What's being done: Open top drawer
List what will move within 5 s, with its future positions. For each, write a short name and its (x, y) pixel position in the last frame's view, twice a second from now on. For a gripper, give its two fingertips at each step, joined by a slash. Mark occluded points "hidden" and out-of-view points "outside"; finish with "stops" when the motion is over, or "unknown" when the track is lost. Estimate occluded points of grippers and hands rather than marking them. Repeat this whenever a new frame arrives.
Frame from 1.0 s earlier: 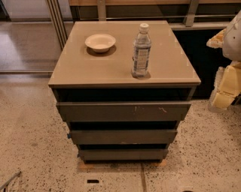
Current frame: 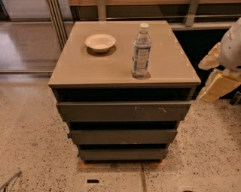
robot gripper with yellow fingers: (199, 66)/(199, 99) (181, 94)/(180, 104) (171, 105)/(170, 109) (170, 106)/(169, 113) (166, 110)/(165, 123) (162, 103)/(159, 133) (158, 95)/(154, 143) (153, 94)/(149, 139) (148, 94)/(144, 135) (146, 95)/(144, 136) (147, 98)/(146, 139)

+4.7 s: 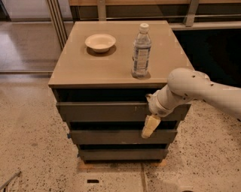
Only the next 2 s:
grey top drawer: (124, 107) (124, 108) (124, 111) (124, 116) (124, 121)
robot gripper with yellow fingers: (146, 96)/(144, 137) (147, 99)/(148, 141) (148, 106)/(153, 148) (148, 115)/(159, 156) (149, 125)/(166, 165)

